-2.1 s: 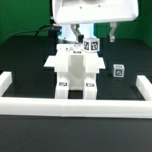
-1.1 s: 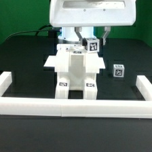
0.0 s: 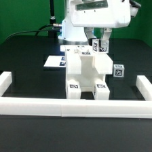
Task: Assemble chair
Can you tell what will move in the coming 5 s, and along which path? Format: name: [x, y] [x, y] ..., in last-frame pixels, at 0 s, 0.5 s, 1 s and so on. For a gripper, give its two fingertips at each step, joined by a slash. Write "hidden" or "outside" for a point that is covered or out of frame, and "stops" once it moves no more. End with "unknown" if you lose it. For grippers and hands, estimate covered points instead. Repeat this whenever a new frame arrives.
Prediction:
white toy chair: [87, 72] [87, 72] [87, 72] [87, 72] [90, 72] [93, 72] [93, 72] [94, 72] [96, 72] [98, 72] [98, 69]
white tagged cube nut: [100, 46] [100, 46] [100, 46] [101, 46] [103, 46] [107, 47] [107, 47] [108, 47] [110, 48] [112, 47] [111, 46]
gripper: [94, 46]/[101, 47] [91, 45]/[116, 46] [89, 47]/[114, 46] [95, 47]/[108, 46] [96, 46]/[108, 46] [99, 46]/[109, 47] [95, 46]/[122, 46] [97, 49]/[121, 47] [104, 48]/[115, 48] [114, 48]/[121, 49] [113, 48]/[123, 50]

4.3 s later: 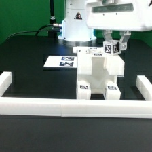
white toy chair: [98, 73] [98, 70] [98, 67] [97, 65] [94, 66] [94, 68] [95, 71] [95, 73] stops
white tagged cube nut: [112, 48] [111, 47] [110, 45] [109, 45] [108, 45] [107, 45] [108, 46] [110, 48] stops
white tagged cube nut: [119, 71] [120, 73] [121, 74] [121, 75] stops
gripper: [109, 48]/[118, 49] [115, 48]/[121, 50] [104, 48]/[127, 49] [100, 51]/[128, 50] [93, 44]/[120, 42] [82, 44]/[108, 43] [83, 54]/[111, 53] [82, 55]/[111, 56] [94, 43]/[123, 41] [96, 42]/[121, 39] [98, 48]/[119, 45]

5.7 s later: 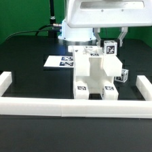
white toy chair: [95, 72] [97, 72] [98, 71] [96, 71] [93, 71] [91, 71] stops
white tagged cube nut: [110, 48] [113, 49] [114, 49] [111, 50] [104, 51] [100, 52] stops
gripper: [103, 47]/[115, 46] [108, 47]/[120, 47] [111, 47]/[120, 48] [107, 48]/[116, 48] [98, 50]/[107, 50] [92, 50]/[109, 51] [94, 44]/[125, 44] [92, 45]/[121, 43] [92, 52]/[119, 50] [86, 52]/[116, 53] [94, 53]/[107, 53]

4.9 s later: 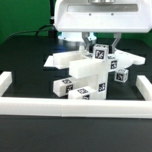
white toy chair: [91, 71] [92, 72] [93, 72] [94, 72] [96, 72] [96, 72] [96, 72] [95, 72] [94, 72] [95, 72] [96, 71]
white tagged cube nut: [101, 52] [102, 52] [103, 52] [105, 53] [106, 53] [106, 53] [105, 53] [102, 53] [100, 53] [98, 53] [95, 54]
gripper: [93, 53]/[108, 53] [96, 52]/[107, 53] [97, 52]/[105, 54] [101, 52]/[105, 54] [101, 52]/[106, 54] [87, 53]/[115, 53] [87, 54]/[116, 52] [96, 53]/[109, 53] [97, 53]/[108, 54] [98, 53]/[105, 54] [95, 53]/[99, 55]

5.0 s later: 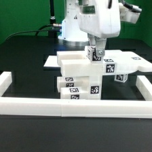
gripper: [95, 53]/[99, 55] [95, 53]/[100, 56] [101, 32]/[110, 34] [103, 28]/[113, 28] [111, 18]/[131, 16] [110, 20]/[133, 17] [120, 21]/[148, 19] [116, 29]/[142, 28] [118, 42]/[142, 43] [115, 49]/[138, 51] [116, 65]/[138, 67]

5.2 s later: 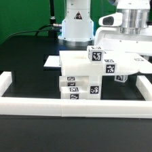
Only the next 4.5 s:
white tagged cube nut: [121, 75] [121, 75] [122, 75] [123, 76] [122, 64] [118, 46] [110, 33] [102, 25] [97, 33] [91, 41]
gripper: [116, 66]/[138, 69] [116, 72]/[139, 75] [113, 76]/[136, 79] [120, 77]/[129, 78] [120, 76]/[129, 77] [112, 43]/[122, 43] [98, 24]/[109, 24] [98, 27]/[109, 27] [84, 41]/[95, 41] [84, 43]/[95, 43]

